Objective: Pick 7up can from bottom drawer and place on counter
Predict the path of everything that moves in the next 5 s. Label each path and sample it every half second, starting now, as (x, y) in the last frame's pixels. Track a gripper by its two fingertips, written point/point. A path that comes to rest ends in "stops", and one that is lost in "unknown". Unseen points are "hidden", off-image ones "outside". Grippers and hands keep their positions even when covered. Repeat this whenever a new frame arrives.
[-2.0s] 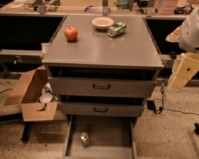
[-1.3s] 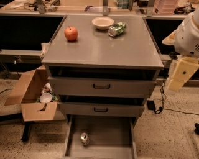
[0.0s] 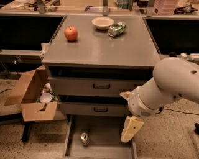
robot gripper with yellow fingers: (124, 141)/(120, 94) (120, 144)/(117, 98) (110, 147)/(108, 105) (101, 148)/(99, 111) (97, 150)/(95, 115) (95, 152)/(93, 118) (94, 154)/(92, 120) (91, 152)/(91, 121) (89, 153)/(93, 125) (87, 156)/(92, 129) (84, 154)/(91, 129)

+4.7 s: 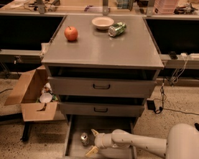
silver and green 7up can: (85, 139) (85, 139) (85, 139) (85, 139) (85, 139) (84, 140) (86, 140) (87, 135) (88, 133) (87, 131) (87, 129)
robot gripper with yellow fingers: (86, 156)/(91, 130) (83, 153)/(91, 129) (82, 151)/(90, 128) (81, 149)/(89, 128) (80, 147)/(86, 130) (81, 143)/(85, 133) (82, 143)/(86, 133) (84, 139)/(87, 129) (84, 138)/(87, 127) (84, 136)/(86, 125) (83, 134)/(86, 122)

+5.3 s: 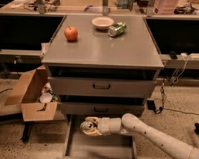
silver and green 7up can: (87, 126) (88, 125) (89, 120) (88, 111) (89, 108) (89, 94) (89, 90) (95, 77) (101, 63) (107, 49) (105, 38)
robot gripper with yellow fingers: (84, 132)/(86, 119) (84, 131)/(86, 118) (86, 125)/(87, 112) (84, 117)/(86, 103) (85, 114)/(87, 100) (85, 100)/(86, 85) (85, 96)/(86, 80) (92, 82)/(94, 66) (98, 66)/(101, 51) (104, 50)/(108, 36) (102, 39)/(106, 25)

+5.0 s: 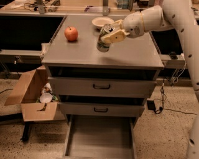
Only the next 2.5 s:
silver and green 7up can: (105, 38) (101, 39) (101, 44) (102, 45) stops
robot gripper with yellow fingers: (102, 39)/(106, 25) (97, 40)/(102, 27) (96, 44)/(101, 32) (96, 44)/(101, 33) (96, 45)/(101, 33) (98, 50)/(103, 31)

